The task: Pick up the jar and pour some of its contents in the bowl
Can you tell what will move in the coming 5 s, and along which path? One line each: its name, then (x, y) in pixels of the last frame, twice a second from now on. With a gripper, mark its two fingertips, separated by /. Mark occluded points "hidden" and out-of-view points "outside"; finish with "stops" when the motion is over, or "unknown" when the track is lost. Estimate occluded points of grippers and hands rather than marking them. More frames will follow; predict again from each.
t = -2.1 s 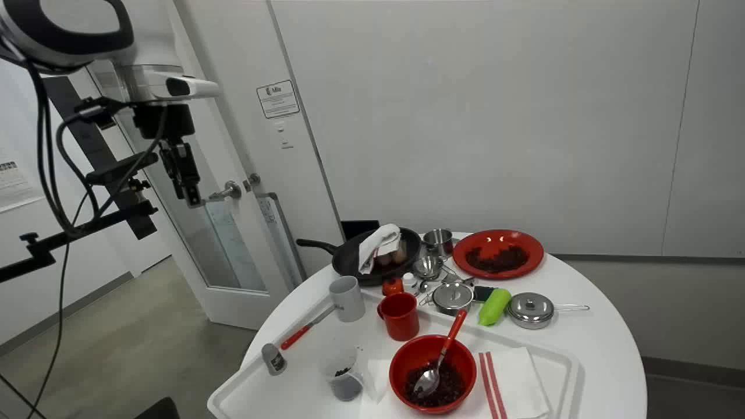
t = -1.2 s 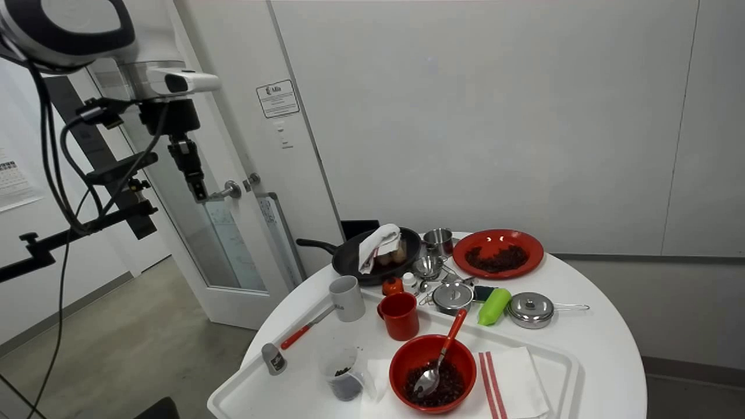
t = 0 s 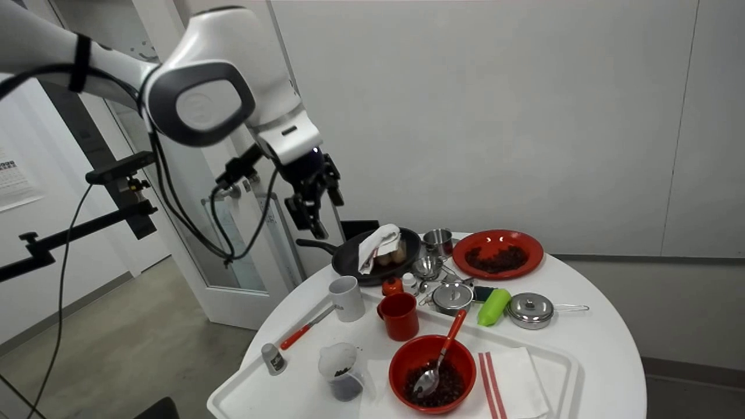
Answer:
clear plastic measuring jar: (343, 372) (343, 372) (343, 372) (343, 372) (343, 372) (343, 372) (343, 372) (343, 372) (343, 370) (350, 355) (363, 332)
gripper: (326, 240)/(342, 209) (346, 309)/(373, 277) (340, 351)/(378, 325) (304, 374)/(346, 353) (304, 392)/(346, 366) (331, 367)/(366, 336) (331, 378)/(363, 345) (339, 387)/(370, 353) (348, 382)/(361, 368) (347, 375)/(357, 364) (352, 338)/(360, 327)

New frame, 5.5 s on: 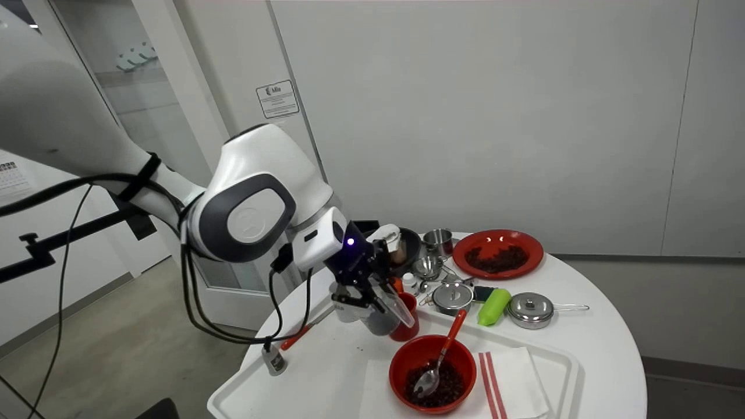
clear plastic measuring jar: (377, 307) (400, 310) (407, 320) (416, 323) (436, 309) (443, 299) (437, 314) (433, 330) (431, 342) (432, 332) (433, 313)
gripper: (385, 310)/(393, 298) (410, 302)/(418, 289) (404, 312)/(413, 300) (411, 305)/(420, 293) (428, 288)/(437, 277) (430, 270)/(437, 259) (419, 289)/(427, 279) (413, 300)/(422, 291) (409, 308)/(420, 299) (407, 311)/(419, 303) (411, 282)/(422, 274)

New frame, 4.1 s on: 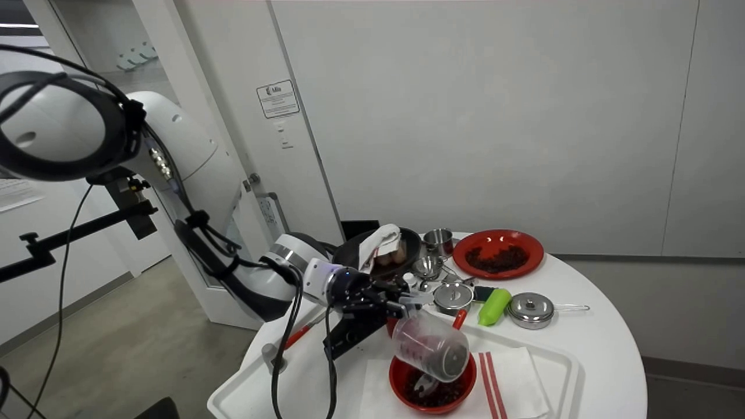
clear plastic measuring jar: (431, 346) (432, 327) (434, 308) (433, 296) (432, 293) (428, 308) (418, 333) (398, 344) (363, 328) (336, 330) (321, 334)
gripper: (408, 310)/(419, 302) (409, 304)/(420, 296) (410, 277)/(420, 269) (407, 268)/(417, 260) (404, 265)/(414, 257) (404, 273)/(414, 265) (404, 308)/(416, 300) (394, 322)/(407, 314) (368, 316)/(379, 310) (345, 325)/(355, 319) (331, 332)/(339, 325)

